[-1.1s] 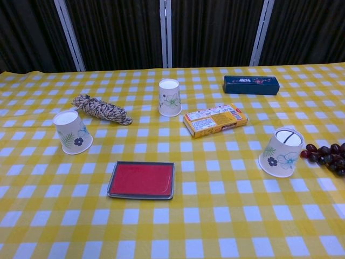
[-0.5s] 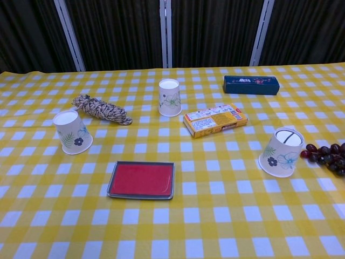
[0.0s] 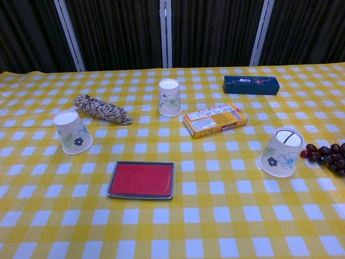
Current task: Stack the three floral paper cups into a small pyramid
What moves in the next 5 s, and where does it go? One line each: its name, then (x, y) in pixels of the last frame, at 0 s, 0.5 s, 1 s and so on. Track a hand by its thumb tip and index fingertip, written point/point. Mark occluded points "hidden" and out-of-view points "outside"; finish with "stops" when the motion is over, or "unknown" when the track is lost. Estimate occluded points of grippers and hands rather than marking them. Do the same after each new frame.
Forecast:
floral paper cup: (73, 133) (73, 133) (73, 133) (76, 129) (97, 114) (123, 97) (135, 91) (145, 96) (147, 98) stops
left robot hand: outside (29, 121)/(49, 90) (57, 137)/(76, 108) (68, 128)/(83, 110) (90, 113)/(103, 96) (118, 95)/(130, 79) (131, 89)/(141, 74) (143, 93)/(152, 79) (150, 98)/(160, 81) (142, 93)/(156, 60) (71, 83)/(81, 31)

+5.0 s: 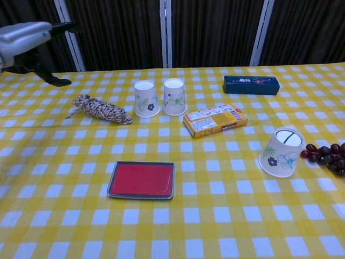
floral paper cup with black line: (281, 153) (281, 153) (281, 153) (281, 153) (281, 153) (274, 143) (234, 96) (179, 58) (165, 62) (160, 70) (158, 71)
right robot hand: outside outside (305, 139)/(282, 101) (287, 150)/(268, 117) (290, 151)/(274, 126) (281, 139)/(269, 119) (242, 92)/(231, 71) (183, 52)/(175, 31) (166, 57)/(161, 39) (160, 66)/(156, 46) (162, 64)/(156, 41)

